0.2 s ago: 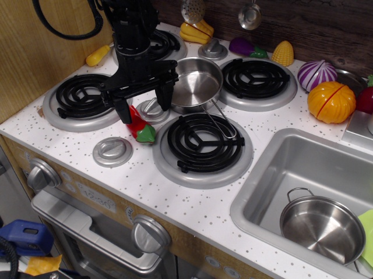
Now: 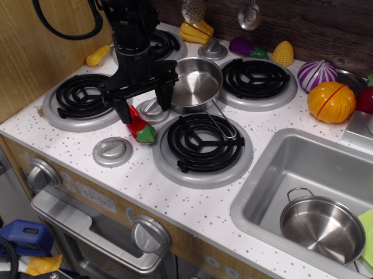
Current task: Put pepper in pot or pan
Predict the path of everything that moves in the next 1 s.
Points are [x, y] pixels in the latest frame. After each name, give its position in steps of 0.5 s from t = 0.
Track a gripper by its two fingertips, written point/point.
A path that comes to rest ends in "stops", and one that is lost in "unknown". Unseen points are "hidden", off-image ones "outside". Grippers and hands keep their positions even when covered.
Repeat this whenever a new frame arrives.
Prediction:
red toy chili pepper: [139, 126] [139, 123] [131, 124]
black robot gripper: [128, 123]/[166, 110] [129, 136]/[161, 122] [121, 138]/[147, 127]

